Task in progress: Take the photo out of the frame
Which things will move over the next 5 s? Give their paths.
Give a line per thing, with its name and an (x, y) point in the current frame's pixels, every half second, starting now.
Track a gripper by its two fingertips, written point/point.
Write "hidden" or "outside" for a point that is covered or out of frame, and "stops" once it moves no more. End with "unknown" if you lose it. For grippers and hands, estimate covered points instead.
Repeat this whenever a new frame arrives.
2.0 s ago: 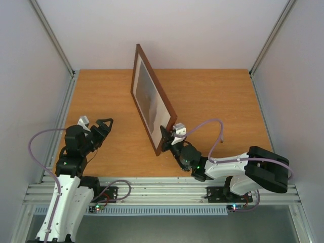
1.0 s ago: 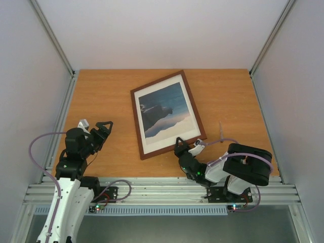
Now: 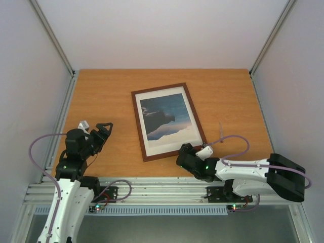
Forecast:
robot's left gripper: (105, 135)/(112, 123) (109, 136)/(120, 126) (121, 135)/(136, 129) (128, 130)/(143, 126) (131, 128)/(144, 126) (138, 128)/(147, 128) (139, 129)/(147, 128) (141, 127)/(148, 126) (143, 126)/(147, 126) stops
robot's right gripper: (181, 147)/(196, 155) (187, 136)/(205, 137) (193, 128)/(209, 126) (190, 124)/(201, 121) (192, 124)/(199, 122) (198, 134)/(201, 133) (202, 139)/(205, 138) (202, 139)/(205, 138) (201, 139)/(205, 139) stops

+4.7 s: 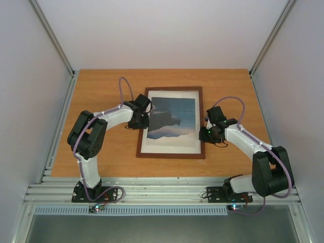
brown wooden frame: (172, 121) (170, 123) (168, 123) (166, 122) (165, 121) (156, 120) (142, 121) (130, 121) (122, 120) (120, 120) (119, 120)
robot's left gripper: (142, 126)/(146, 125) (141, 125)/(144, 125) (137, 126)/(140, 127) (136, 129)/(141, 130) (135, 129)/(139, 129) (128, 131)/(132, 131) (112, 131)/(116, 131) (98, 129)/(107, 126) (90, 128)/(106, 122) (110, 131)/(125, 124) (93, 135)/(109, 126)
robot's right gripper: (199, 139)/(203, 138) (198, 138)/(202, 138) (195, 140)/(198, 139) (195, 136)/(198, 135) (194, 134)/(197, 133) (187, 133)/(191, 132) (172, 131)/(176, 129) (159, 130)/(163, 129) (151, 130)/(155, 129) (147, 132)/(151, 131) (148, 133)/(151, 132)

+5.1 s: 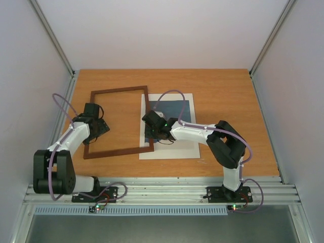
brown wooden frame: (118, 120) (114, 122) (110, 119) (105, 114) (100, 112) (100, 112) (100, 112) (100, 112) (99, 115) (92, 120) (86, 124)
robot's left gripper: (88, 137)/(103, 128) (80, 137)/(93, 129) (78, 132)/(84, 130) (75, 129)/(78, 128) (70, 131)/(79, 128) (76, 121)/(92, 113) (120, 109)/(137, 104) (137, 100)/(152, 95) (139, 109)/(154, 104) (130, 123)/(146, 119) (119, 135)/(136, 131)
robot's right gripper: (147, 133)/(151, 132) (145, 133)/(148, 131) (140, 128)/(144, 127) (133, 133)/(143, 127) (162, 134)/(173, 128) (176, 139)/(188, 131) (179, 140)/(193, 132) (180, 138)/(195, 130) stops

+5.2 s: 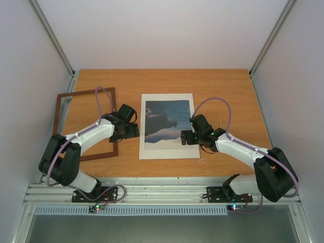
robot's left gripper: (119, 135)/(137, 132) (132, 137)/(150, 141) (139, 143)/(157, 148) (139, 146)/(156, 151) (141, 147)/(158, 152) (145, 148)/(162, 154) (144, 148)/(161, 154) (144, 149)/(161, 155) (145, 149)/(161, 155) (146, 149)/(162, 155) (147, 148)/(164, 154)
robot's right gripper: (182, 140)/(198, 132) (186, 141)/(203, 136) (188, 153)/(205, 150) (185, 155)/(201, 154) (183, 153)/(198, 152) (183, 153)/(199, 153) (186, 156)/(203, 156) (184, 154)/(200, 154) stops

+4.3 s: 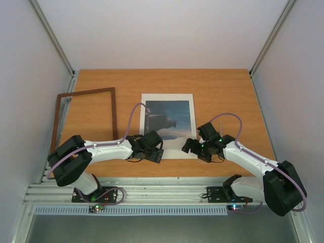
white mat border: (168, 126) (168, 126) (168, 126) (166, 125) (163, 123) (161, 122) (161, 121) (160, 121) (160, 121) (159, 121) (158, 119)
robot's left gripper: (146, 149)/(162, 155) (147, 148)/(163, 155) (149, 147)/(165, 153) (152, 146)/(168, 152) (154, 149)/(170, 156) (158, 147)/(173, 157) (165, 144)/(179, 156) (161, 145)/(175, 158) (163, 142)/(176, 156) (162, 138)/(176, 150) (160, 135)/(175, 147)
robot's right gripper: (182, 153)/(197, 153) (183, 155)/(199, 155) (182, 154)/(198, 154) (182, 153)/(198, 154) (179, 149)/(194, 149) (177, 147)/(191, 147) (177, 147)/(191, 147) (176, 145)/(189, 146) (175, 143)/(189, 144) (175, 143)/(188, 145) (180, 146)/(195, 146)

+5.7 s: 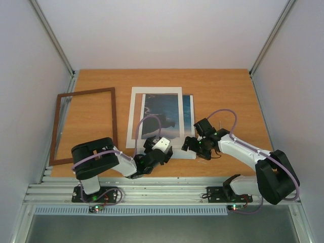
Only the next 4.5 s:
robot's left gripper: (156, 136)/(172, 146) (149, 140)/(165, 148) (146, 145)/(163, 153) (147, 146)/(164, 153) (147, 146)/(164, 152) (148, 146)/(164, 152) (148, 146)/(165, 152) (149, 146)/(166, 152) (155, 149)/(170, 161) (152, 144)/(167, 155)
robot's right gripper: (182, 152)/(198, 152) (181, 153)/(197, 153) (178, 152)/(194, 152) (181, 152)/(197, 151) (180, 156)/(197, 153) (178, 156)/(195, 153) (175, 154)/(192, 152) (175, 151)/(190, 149) (173, 149)/(188, 147) (178, 151)/(194, 149)

